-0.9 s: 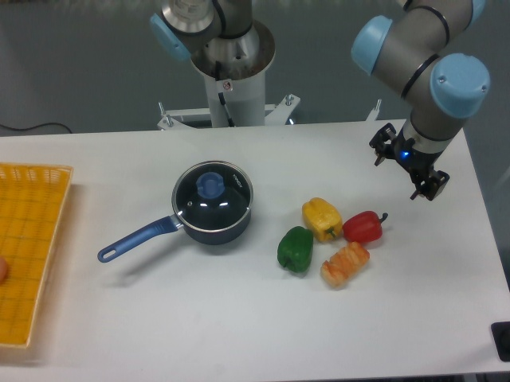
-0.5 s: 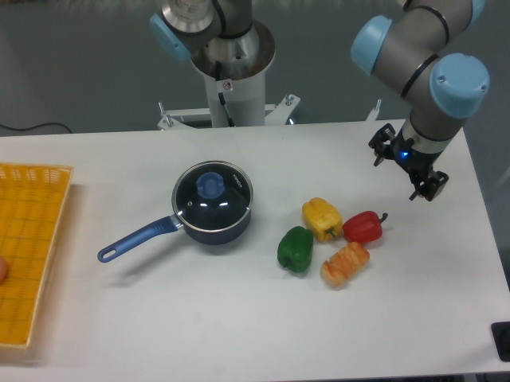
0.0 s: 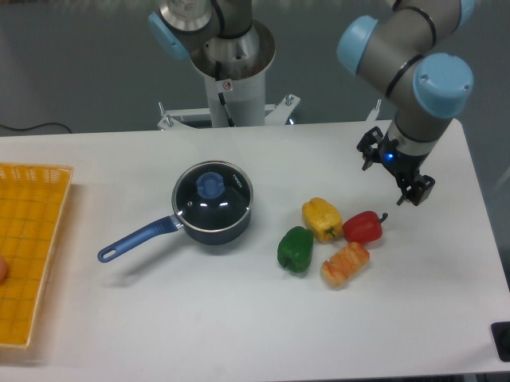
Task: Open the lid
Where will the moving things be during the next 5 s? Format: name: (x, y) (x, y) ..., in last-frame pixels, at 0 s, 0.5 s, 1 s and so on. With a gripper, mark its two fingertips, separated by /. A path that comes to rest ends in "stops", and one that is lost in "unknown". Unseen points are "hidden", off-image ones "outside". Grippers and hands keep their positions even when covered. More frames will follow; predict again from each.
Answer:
gripper: (402, 203)/(369, 171) (378, 193)/(339, 168) (330, 187)/(292, 162) (292, 185)/(260, 156) (250, 187)/(229, 153) (233, 192)/(216, 159) (231, 198)/(214, 164) (228, 200)/(212, 166) (225, 202)/(209, 168) (222, 205)/(206, 172) (221, 206)/(205, 173)

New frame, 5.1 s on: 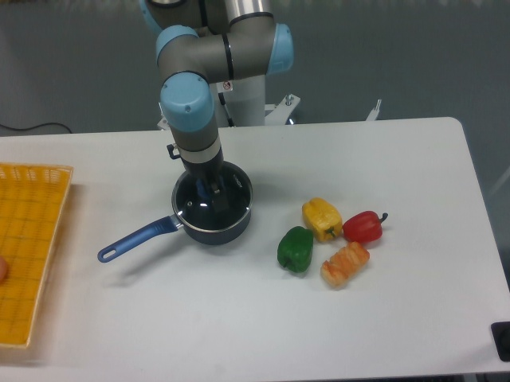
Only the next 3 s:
glass pot lid with blue knob: (212, 196) (212, 196) (212, 197) (213, 197) (215, 197) (230, 191) (243, 189)
gripper: (219, 206)/(204, 173) (218, 206)/(205, 176) (218, 204)/(206, 179) (217, 203)/(207, 181) (220, 203)/(210, 182) (234, 193)/(221, 171) (256, 192)/(241, 170)

